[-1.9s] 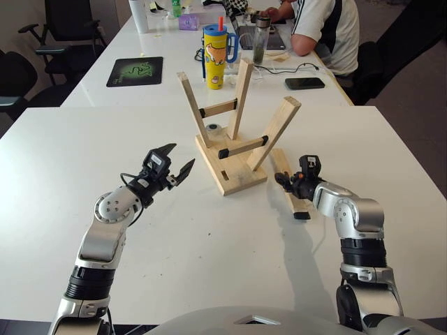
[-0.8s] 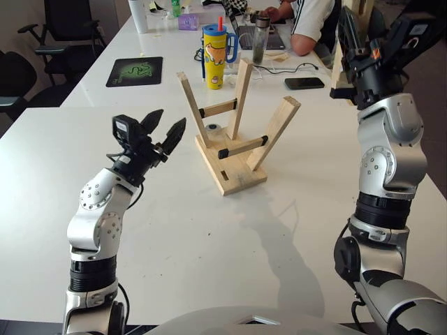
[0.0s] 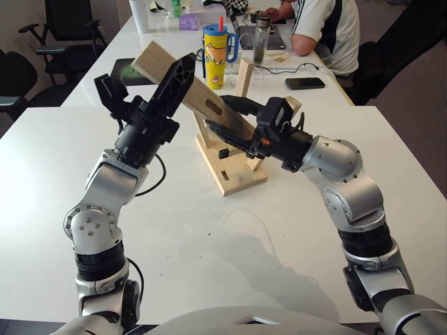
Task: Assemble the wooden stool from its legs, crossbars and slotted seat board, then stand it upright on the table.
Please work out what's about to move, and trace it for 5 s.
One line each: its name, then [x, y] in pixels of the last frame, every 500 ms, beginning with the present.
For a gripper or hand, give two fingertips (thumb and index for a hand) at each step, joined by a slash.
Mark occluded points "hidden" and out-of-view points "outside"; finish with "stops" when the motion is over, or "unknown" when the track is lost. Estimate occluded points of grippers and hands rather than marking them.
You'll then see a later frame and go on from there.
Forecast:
slotted wooden stool leg: [199, 100] [204, 114] [203, 112] [186, 108] [158, 99] [160, 102] [171, 119] [182, 136] [190, 145] [192, 142] [196, 141]
wooden stool body: [236, 136] [236, 136] [236, 136] [236, 136] [236, 136] [237, 136] [241, 135] stops
left gripper: [171, 75]/[193, 53] [172, 76]/[186, 61] [174, 81]/[183, 72] [156, 81]/[164, 72] [126, 77]/[130, 67] [129, 82]/[133, 72] [143, 101]/[147, 92] [157, 119]/[161, 111] [166, 128]/[171, 120] [169, 122]/[175, 115] [176, 121]/[184, 115]
right gripper: [205, 122]/[219, 96] [207, 132]/[220, 109] [208, 130]/[221, 106] [233, 117]/[249, 98] [281, 93]/[302, 87] [273, 110]/[290, 107] [277, 109]/[293, 109] [280, 109]/[295, 111] [282, 108]/[297, 112] [281, 108]/[295, 112] [278, 110]/[293, 113]

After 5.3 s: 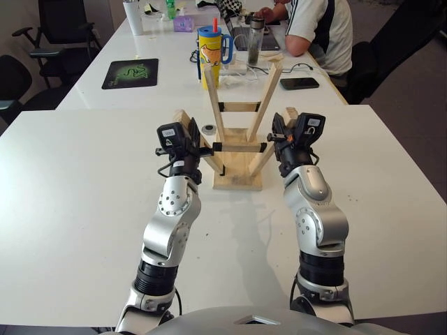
wooden stool body: [242, 135] [239, 136] [235, 137] [232, 138] [232, 138] [232, 138] [231, 137] [232, 137] [231, 137] [233, 139] [235, 140]
left gripper: [184, 121]/[193, 117] [187, 121]/[197, 118] [189, 121]/[200, 119] [192, 123]/[203, 122] [194, 132]/[206, 130] [197, 140]/[210, 139] [189, 142]/[211, 142] [163, 125]/[206, 126] [141, 62]/[185, 62] [154, 33]/[181, 33] [188, 65]/[193, 63]
right gripper: [276, 112]/[291, 115] [272, 114]/[287, 117] [269, 116]/[284, 118] [266, 118]/[281, 119] [265, 116]/[279, 118] [264, 115]/[278, 116] [263, 114]/[278, 116] [262, 99]/[285, 99] [281, 39]/[298, 39] [283, 30]/[293, 30] [276, 57]/[281, 56]
hand on the left: [258, 13]/[254, 15] [258, 13]/[254, 15] [258, 13]/[254, 15] [259, 13]/[254, 15] [259, 13]/[255, 16] [260, 14]/[256, 17] [261, 14]/[256, 17] [263, 12]/[258, 15] [263, 12]/[258, 15] [264, 17]/[259, 19] [265, 21]/[260, 24]

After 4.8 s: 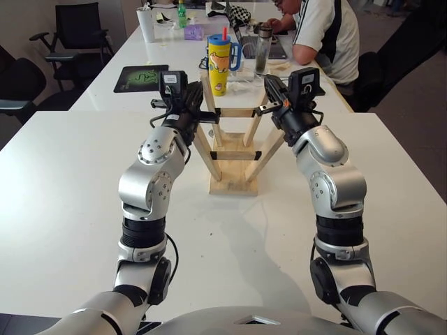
slotted wooden stool leg: [202, 146] [202, 145] [203, 146] [202, 146] [203, 143] [201, 143] [254, 158] [258, 152] [262, 147] [255, 156] [252, 160]
wooden stool body: [235, 141] [235, 140] [236, 140] [237, 141] [237, 139] [235, 139] [208, 149] [210, 148] [212, 147] [208, 149] [207, 150]
left gripper: [195, 82]/[200, 82] [177, 38]/[183, 36] [178, 40]/[184, 39] [188, 73]/[193, 72] [159, 70]/[163, 68] [138, 127]/[142, 126] [126, 140]/[131, 139] [146, 163]/[150, 163] [166, 186]/[170, 187] [156, 187]/[160, 188] [157, 189]/[162, 190]
right gripper: [266, 76]/[271, 75] [290, 29]/[295, 28] [290, 30]/[296, 30] [269, 71]/[274, 70] [303, 22]/[307, 20] [265, 147]/[269, 144] [200, 105]/[204, 102] [230, 137]/[233, 135] [259, 170]/[263, 167] [258, 183]/[262, 180] [254, 187]/[258, 184]
hand on the left: [265, 24]/[261, 27] [265, 17]/[260, 20] [264, 18]/[260, 20] [263, 20]/[259, 23] [265, 11]/[261, 14] stops

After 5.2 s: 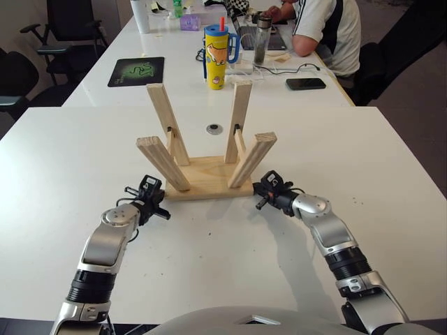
slotted wooden stool leg: [252, 160] [249, 127] [235, 116] [219, 121] [215, 125] [219, 124] [238, 117] [240, 117] [239, 117] [247, 107] [250, 89]
wooden stool body: [207, 151] [207, 140] [199, 140] [187, 146] [179, 148] [183, 147] [207, 144] [208, 144] [207, 144] [214, 135] [218, 102]
left gripper: [161, 190]/[166, 191] [159, 169]/[163, 170] [165, 146]/[169, 147] [152, 121]/[156, 122] [90, 96]/[95, 96] [122, 161]/[126, 163] [154, 166]/[158, 168] [147, 178]/[151, 180] [162, 183]/[166, 185] [163, 165]/[168, 167] [158, 121]/[162, 123]
right gripper: [252, 186]/[256, 183] [257, 173]/[260, 170] [248, 162]/[251, 159] [240, 155]/[243, 152] [251, 156]/[254, 153] [249, 155]/[252, 153] [257, 167]/[261, 165] [257, 170]/[261, 167] [254, 174]/[257, 171] [263, 158]/[267, 156] [279, 105]/[283, 102]

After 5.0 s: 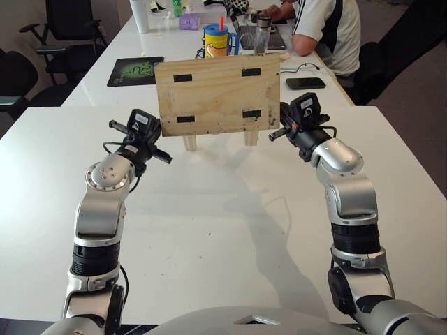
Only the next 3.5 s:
slotted wooden stool leg: [250, 89] [232, 102] [214, 114] [211, 117] stops
wooden stool body: [218, 102] [197, 112] [176, 123] [172, 125] stops
left gripper: [158, 121]/[162, 123] [165, 99]/[170, 100] [172, 78]/[177, 78] [174, 129]/[178, 129] [172, 154]/[176, 153] [171, 155]/[175, 154] [168, 155]/[173, 154] [167, 155]/[171, 155]
right gripper: [279, 105]/[283, 102] [282, 108]/[286, 105] [286, 111]/[290, 109] [289, 139]/[293, 137] [285, 158]/[288, 156] [285, 157]/[288, 155] stops

